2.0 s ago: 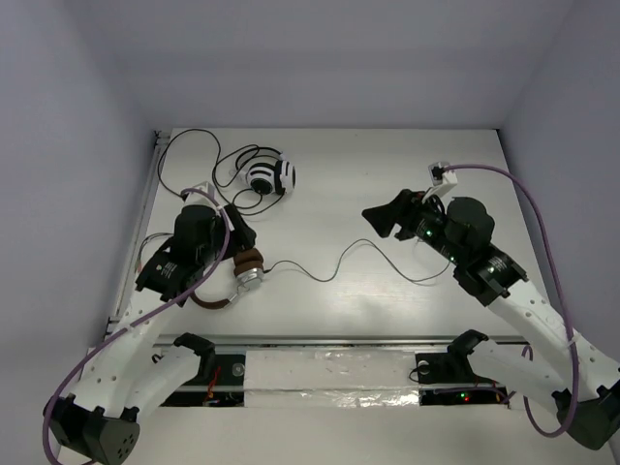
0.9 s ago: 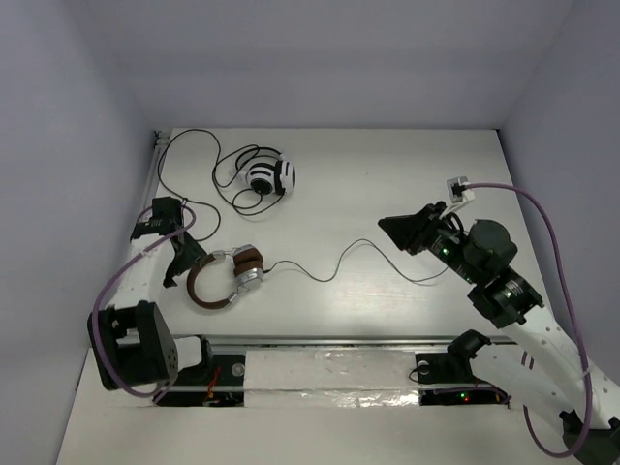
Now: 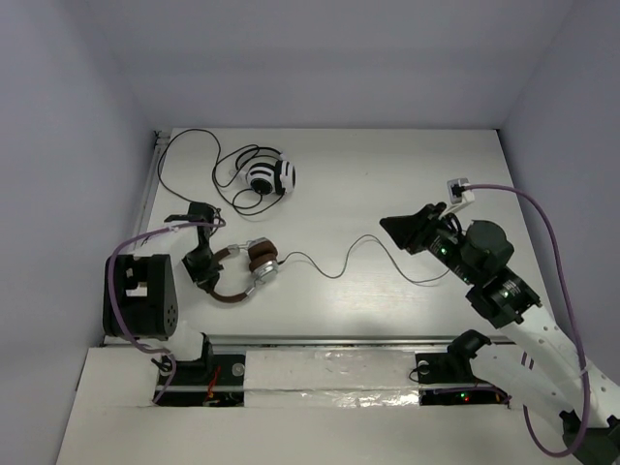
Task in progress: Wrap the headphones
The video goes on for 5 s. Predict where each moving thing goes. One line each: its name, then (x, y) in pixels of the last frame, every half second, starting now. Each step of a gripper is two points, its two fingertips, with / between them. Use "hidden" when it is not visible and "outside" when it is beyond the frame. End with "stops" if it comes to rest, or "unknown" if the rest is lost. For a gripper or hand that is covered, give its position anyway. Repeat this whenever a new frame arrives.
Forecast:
brown and silver headphones with cable: (246, 268) (272, 225) (286, 216) (291, 205) (289, 190) (284, 183) (272, 182) (280, 185) (281, 216) (306, 260) (312, 260)
robot's left gripper: (208, 291)/(212, 289) (233, 240)/(236, 239) (254, 225)/(256, 224) (260, 212)/(263, 212) (261, 193)/(263, 192) (261, 191)/(263, 190) (258, 209)/(259, 207) (258, 215)/(260, 212) (244, 239)/(247, 237) (264, 262)/(267, 261) (271, 250)/(274, 249)
robot's right gripper: (380, 219)/(385, 218) (353, 232)/(359, 230) (343, 233)/(360, 227) (337, 228)/(351, 222) (335, 234)/(347, 228) (324, 241)/(325, 241) (301, 256)/(301, 256) (293, 289)/(293, 289) (332, 268)/(332, 268) (326, 206)/(326, 206) (317, 241)/(317, 241)

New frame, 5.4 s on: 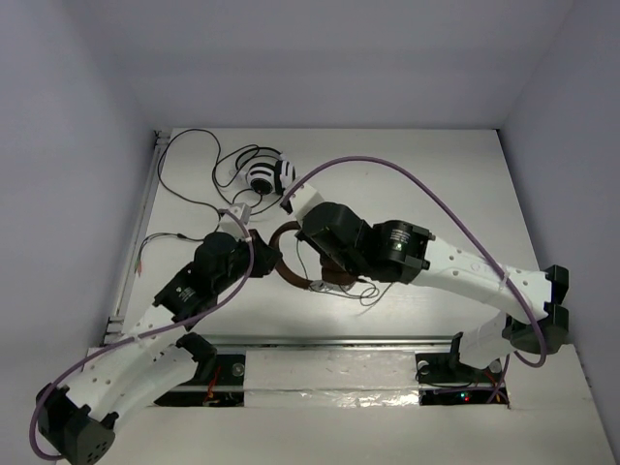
brown and silver headphones with cable: (317, 260) (318, 270) (320, 260) (322, 242) (323, 223) (316, 201) (296, 178) (299, 212) (313, 247) (324, 262) (331, 266)
robot's left gripper: (278, 252)/(281, 252) (278, 259)/(281, 260) (280, 247)/(283, 247) (282, 227)/(285, 227) (276, 208)/(279, 208) (273, 194)/(276, 193) (250, 184)/(253, 183) (248, 216)/(252, 215) (269, 247)/(273, 247) (279, 264)/(283, 264) (283, 262)/(287, 263)
robot's right gripper: (320, 226)/(320, 226) (344, 220)/(344, 220) (352, 226)/(355, 224) (335, 236)/(345, 229) (331, 251)/(339, 248) (330, 259)/(330, 259) (321, 290)/(321, 290) (325, 287)/(325, 287) (339, 258)/(339, 258) (355, 224)/(355, 224) (368, 206)/(372, 205)

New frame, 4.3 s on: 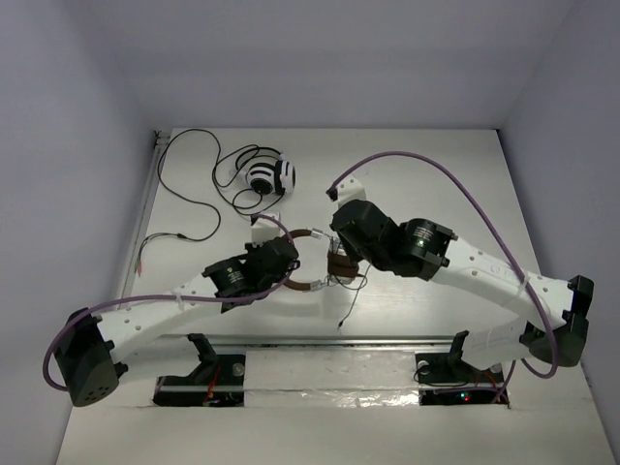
brown and silver headphones with cable: (321, 261) (328, 264) (335, 268) (340, 252) (341, 230) (337, 200) (332, 181) (317, 208) (317, 238) (326, 252) (330, 258)
robot's left gripper: (274, 261)/(278, 261) (282, 266)/(286, 267) (287, 256)/(291, 257) (289, 236)/(293, 236) (288, 220)/(292, 220) (287, 197)/(291, 196) (285, 181)/(289, 180) (273, 206)/(277, 205) (275, 247)/(279, 247) (282, 257)/(285, 256) (285, 261)/(289, 261)
robot's right gripper: (349, 236)/(349, 236) (363, 208)/(366, 207) (361, 222)/(364, 222) (338, 239)/(341, 239) (330, 254)/(334, 254) (333, 262)/(336, 262) (328, 280)/(328, 280) (304, 296)/(304, 296) (316, 240)/(316, 240) (323, 209)/(323, 209) (333, 204)/(337, 206)

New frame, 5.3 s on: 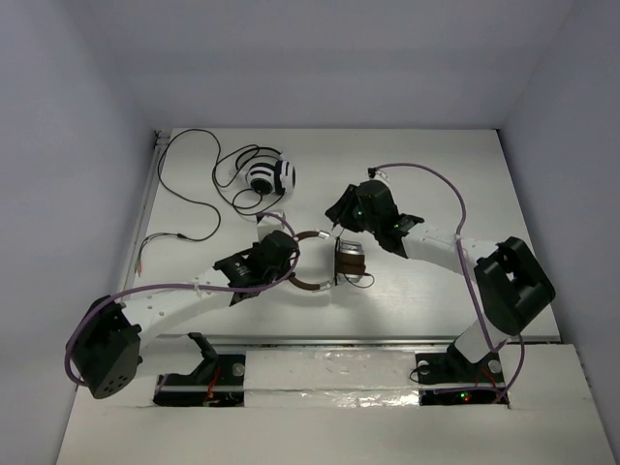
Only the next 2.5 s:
brown and silver headphones with cable: (330, 261) (333, 267) (338, 261) (351, 247) (350, 240) (350, 239)
robot's left gripper: (285, 263)/(289, 263) (288, 267)/(292, 267) (292, 262)/(296, 262) (308, 244)/(312, 244) (302, 235)/(320, 235) (281, 203)/(311, 199)
robot's right gripper: (328, 212)/(336, 215) (338, 187)/(353, 196) (367, 177)/(367, 177) (405, 180)/(416, 184) (404, 189)/(430, 198) (418, 190)/(444, 197)

